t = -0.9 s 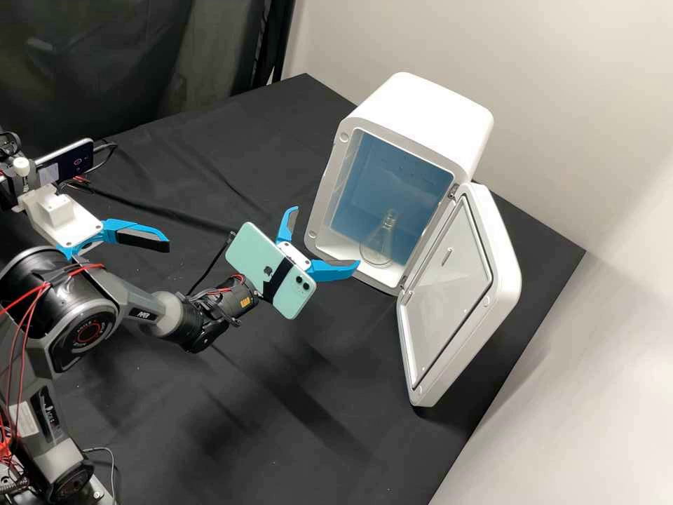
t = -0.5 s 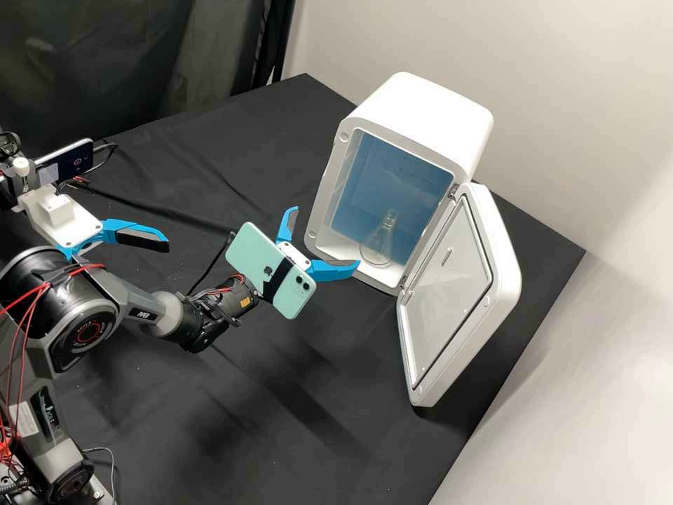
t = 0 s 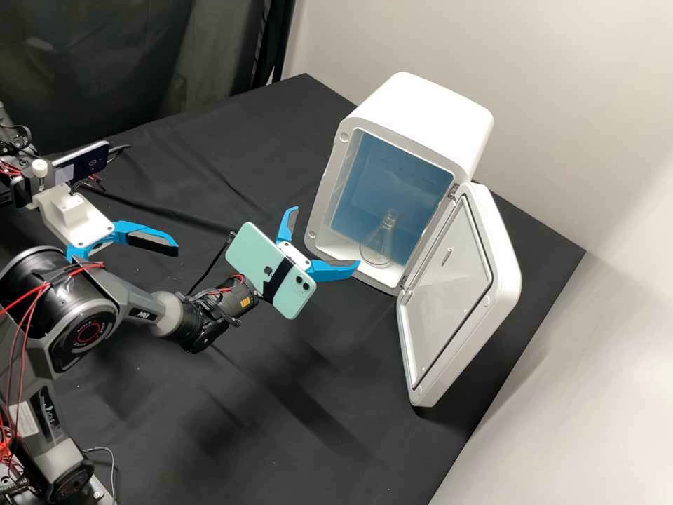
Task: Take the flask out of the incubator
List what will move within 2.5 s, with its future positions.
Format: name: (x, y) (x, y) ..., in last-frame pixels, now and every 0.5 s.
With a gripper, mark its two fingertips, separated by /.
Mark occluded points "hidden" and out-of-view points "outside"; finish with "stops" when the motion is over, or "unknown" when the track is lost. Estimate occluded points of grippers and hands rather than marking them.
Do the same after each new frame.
left gripper: (178, 251)/(106, 302) (186, 257)/(115, 306) (205, 253)/(140, 302) (215, 242)/(157, 294) (224, 226)/(177, 279) (232, 211)/(197, 264)

